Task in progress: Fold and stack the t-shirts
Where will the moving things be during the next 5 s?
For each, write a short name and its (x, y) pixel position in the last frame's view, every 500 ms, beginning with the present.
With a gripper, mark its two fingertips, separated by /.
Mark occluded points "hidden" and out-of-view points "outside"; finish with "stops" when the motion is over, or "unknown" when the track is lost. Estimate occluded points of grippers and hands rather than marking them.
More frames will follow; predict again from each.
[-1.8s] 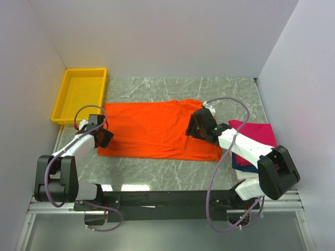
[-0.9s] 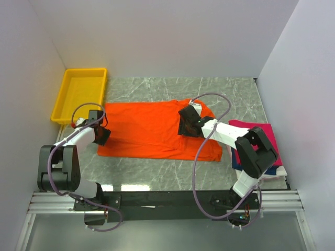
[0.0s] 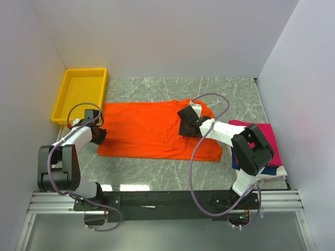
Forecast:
robot's left gripper: (102, 141)/(103, 138) (102, 140)/(103, 139) (102, 138)/(102, 138) (100, 137)/(100, 137) (101, 136)/(101, 136) (101, 136)/(101, 136) (100, 136)/(100, 136) (101, 135)/(101, 135) (99, 132)/(99, 132) (98, 137)/(102, 125) (93, 145)/(97, 134)
robot's right gripper: (182, 133)/(191, 134) (185, 133)/(187, 133) (188, 128)/(188, 128) (190, 126)/(190, 126) (190, 127)/(190, 127) (191, 127)/(191, 127) (192, 127)/(192, 127) (192, 126)/(192, 126) (193, 127)/(193, 127) (188, 126)/(199, 128) (196, 130)/(207, 134)

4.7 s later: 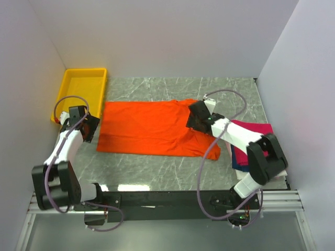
orange t-shirt: (159, 128) (159, 128) (159, 128) (159, 128) (158, 130) (158, 131) (158, 131) (158, 134) (161, 138) (162, 140) (162, 140)
robot's left gripper: (92, 136)/(97, 123) (97, 151)/(102, 140) (97, 157)/(102, 147) (98, 150)/(99, 148) (97, 154)/(97, 154) (96, 155)/(96, 155) (96, 155)/(96, 155) (94, 156)/(94, 156) (90, 165)/(93, 154) (87, 129)/(95, 117) (100, 119)/(108, 110)
robot's right gripper: (191, 124)/(202, 128) (199, 132)/(207, 135) (201, 145)/(208, 148) (207, 147)/(213, 152) (211, 153)/(218, 158) (212, 157)/(218, 163) (214, 159)/(214, 160) (220, 155)/(220, 155) (223, 159)/(226, 162) (213, 130)/(223, 135) (206, 108)/(215, 112)

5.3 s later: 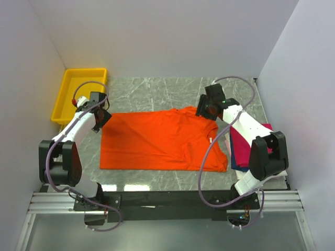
robot's left gripper: (99, 128)/(106, 120) (101, 141)/(105, 135) (104, 149)/(108, 143) (105, 151)/(108, 147) (105, 149)/(105, 149) (103, 151)/(106, 146) (106, 149)/(106, 149) (105, 149)/(105, 149) (105, 149)/(105, 149) (101, 148)/(101, 148) (100, 150)/(103, 145)
robot's right gripper: (197, 114)/(206, 117) (197, 114)/(205, 116) (199, 122)/(207, 124) (199, 122)/(207, 124) (199, 122)/(207, 124) (190, 128)/(199, 129) (186, 135)/(195, 135) (183, 142)/(193, 141) (189, 143)/(189, 143) (192, 137)/(192, 137) (193, 139)/(193, 139)

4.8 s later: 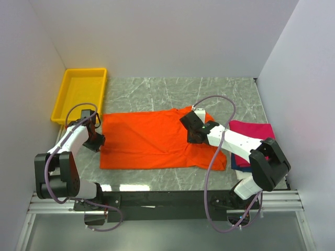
robot's left gripper: (99, 150)/(102, 146) (104, 150)/(106, 147) (105, 151)/(106, 148) (106, 150)/(106, 150) (103, 149)/(103, 149) (102, 149)/(102, 149) (103, 151)/(107, 146) (106, 151)/(108, 148) (107, 150)/(107, 150) (104, 150)/(104, 150) (102, 150)/(102, 150)

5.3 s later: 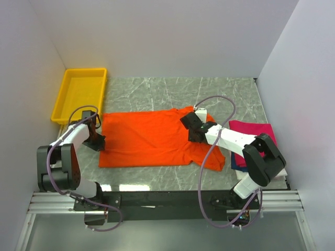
robot's left gripper: (103, 150)/(103, 149) (94, 150)/(102, 136) (103, 158)/(109, 148) (103, 158)/(109, 148) (97, 146)/(104, 135) (101, 109)/(108, 102) (104, 115)/(110, 110) (107, 114)/(109, 113) (109, 113)/(109, 113) stops
robot's right gripper: (194, 137)/(198, 137) (199, 139)/(210, 142) (204, 160)/(213, 166) (212, 159)/(221, 167) (208, 137)/(219, 144) (194, 101)/(204, 105) (198, 102)/(207, 105) (199, 103)/(208, 106) (199, 105)/(208, 108) (205, 112)/(205, 112) (210, 107)/(210, 107)

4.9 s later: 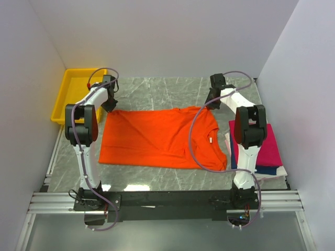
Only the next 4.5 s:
robot's left gripper: (110, 111)/(110, 111) (109, 108)/(109, 108) (110, 112)/(110, 112) (107, 123)/(107, 123) (108, 128)/(108, 128) (105, 124)/(105, 124) (106, 140)/(109, 136) (103, 126)/(109, 120) (159, 115)/(167, 112) (180, 121)/(187, 120)
robot's right gripper: (208, 109)/(208, 109) (212, 103)/(212, 103) (217, 109)/(217, 109) (218, 126)/(218, 126) (218, 133)/(218, 133) (218, 130)/(218, 130) (215, 139)/(220, 142) (211, 124)/(218, 127) stops

